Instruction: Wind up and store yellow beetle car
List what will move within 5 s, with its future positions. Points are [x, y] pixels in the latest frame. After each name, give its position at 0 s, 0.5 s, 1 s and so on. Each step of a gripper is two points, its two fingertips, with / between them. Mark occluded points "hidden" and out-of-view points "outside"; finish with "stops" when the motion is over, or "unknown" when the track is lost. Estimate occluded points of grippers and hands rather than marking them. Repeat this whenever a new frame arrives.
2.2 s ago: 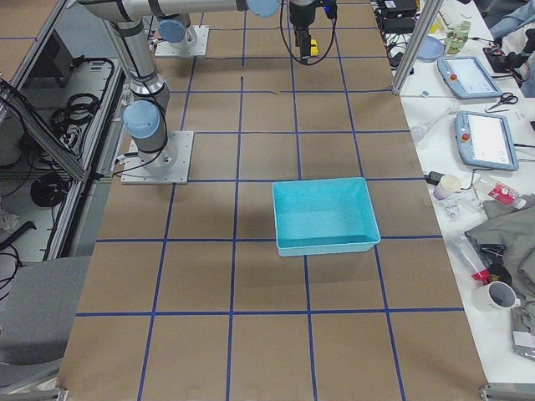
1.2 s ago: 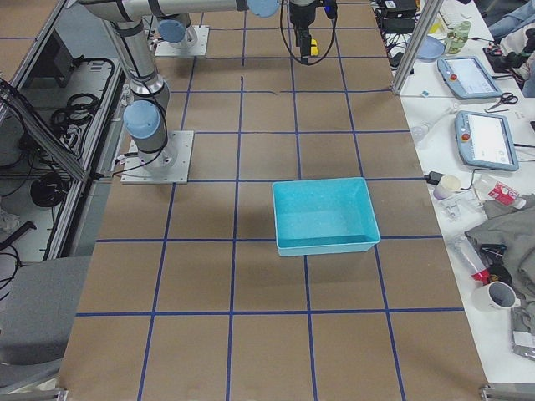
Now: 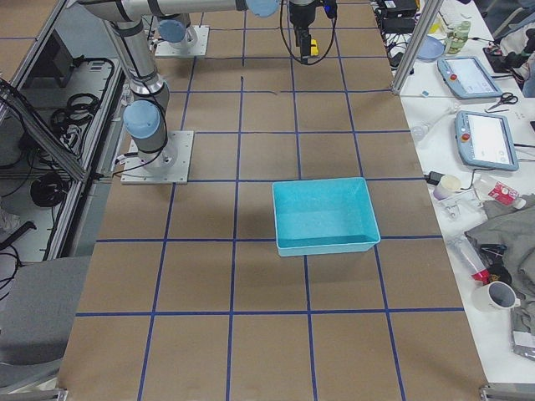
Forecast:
robot's left gripper: outside outside outside outside outside/[298, 0] [290, 2]/[306, 7] [300, 18]/[318, 19] [303, 31]/[320, 32] [302, 41]/[319, 42] [303, 44]/[320, 45] [305, 46]/[319, 46]

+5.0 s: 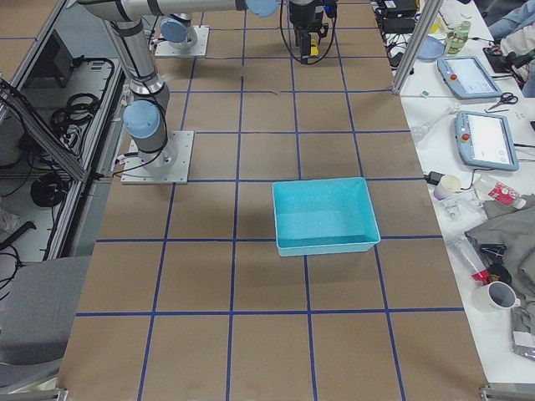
yellow beetle toy car: [313, 48] [315, 46] [315, 47] [314, 51] [313, 54] [313, 54] [312, 47] [312, 41] [311, 44] [310, 51] [309, 79]
robot's left gripper: [304, 45]/[320, 46] [309, 46]/[317, 47] [314, 49]/[323, 48] [312, 55]/[320, 55] [309, 55]/[317, 55] [309, 54]/[317, 54] [310, 47]/[318, 48] [308, 40]/[316, 41] [307, 32]/[314, 33] [305, 25]/[321, 25] [309, 13]/[326, 14]

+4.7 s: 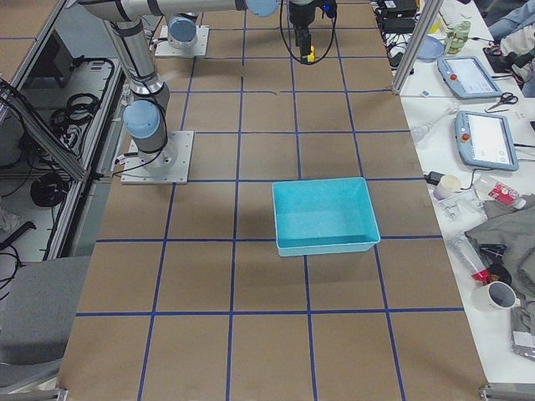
yellow beetle toy car: [310, 53] [308, 96] [306, 139] [305, 172] stops
robot's left gripper: [306, 22]/[323, 22] [311, 7]/[327, 10] outside outside outside outside outside outside stops
robot's right gripper: [300, 48]/[304, 63] [300, 48]/[304, 63] [300, 48]/[304, 63] [300, 47]/[304, 64] [298, 53]/[306, 69] [297, 84]/[316, 98] [301, 123]/[324, 132] [305, 151]/[328, 150] [299, 166]/[321, 164] [291, 170]/[313, 169] [295, 171]/[314, 169]

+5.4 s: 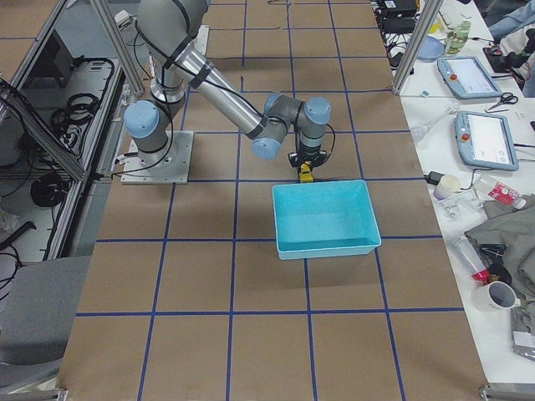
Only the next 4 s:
yellow beetle toy car: [305, 172] [312, 188] [319, 204] [322, 216] [323, 224] stops
robot's right gripper: [299, 171]/[310, 170] [303, 158]/[315, 158] [313, 188]/[326, 189] [316, 215]/[329, 216] [316, 220]/[329, 220] [310, 215]/[336, 216] [303, 165]/[329, 170] [297, 87]/[320, 98] [297, 52]/[310, 67]

